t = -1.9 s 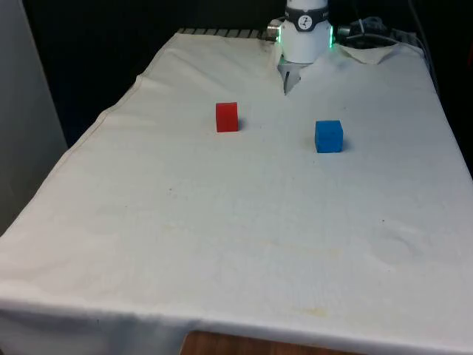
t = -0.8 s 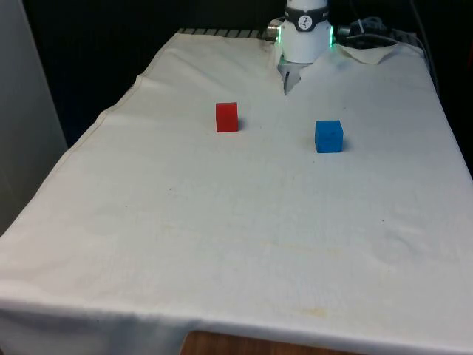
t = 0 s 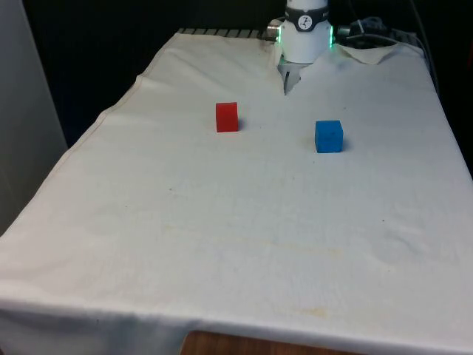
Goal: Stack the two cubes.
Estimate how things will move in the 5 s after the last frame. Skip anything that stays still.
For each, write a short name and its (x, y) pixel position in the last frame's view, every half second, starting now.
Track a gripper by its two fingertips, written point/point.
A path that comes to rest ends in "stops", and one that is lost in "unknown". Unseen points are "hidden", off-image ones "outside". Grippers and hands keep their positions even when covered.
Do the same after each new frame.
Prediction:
black gripper: outside outside outside outside (276, 18)/(323, 14) (264, 32)/(309, 25) (251, 49)/(296, 42) (247, 57)/(292, 50) (239, 61)/(283, 54) (230, 64)/(274, 58) (220, 72)/(264, 68)

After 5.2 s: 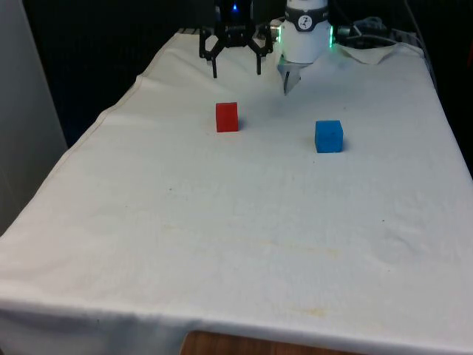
red cube: (227, 118) (227, 118) (227, 118) (227, 118) (227, 118) (227, 118) (227, 118) (230, 116) (229, 106) (230, 95) (243, 91)
black gripper: (215, 77)/(259, 74) (213, 85)/(256, 81) (212, 91)/(255, 87) (213, 96)/(256, 92) (212, 105)/(254, 103) (210, 113)/(252, 113) (211, 119)/(249, 121) (218, 121)/(243, 123) (217, 112)/(242, 114) (217, 102)/(244, 102) (231, 99)/(259, 97)

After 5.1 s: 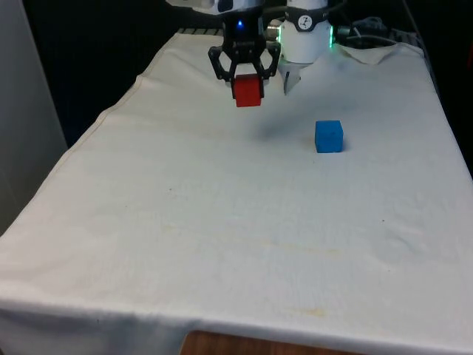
red cube: (247, 91) (274, 88) (295, 87) (315, 88) (335, 89) (344, 92) (345, 97) (342, 105) (339, 112) (336, 115) (333, 115)
black gripper: (234, 98)/(262, 97) (261, 96)/(290, 95) (281, 96)/(310, 94) (301, 97)/(330, 95) (320, 98)/(350, 96) (329, 101)/(359, 99) (330, 106)/(360, 103) (327, 112)/(358, 111) (325, 120)/(355, 120) (322, 122)/(351, 122) (319, 122)/(348, 122)

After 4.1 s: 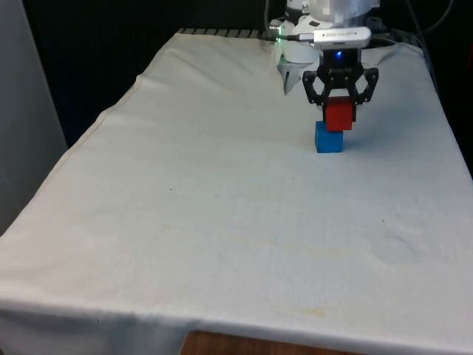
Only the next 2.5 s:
black gripper: (324, 121)/(354, 121) (321, 122)/(351, 122) (318, 122)/(348, 122) (316, 123)/(346, 123) (312, 112)/(353, 111) (309, 103)/(358, 102)

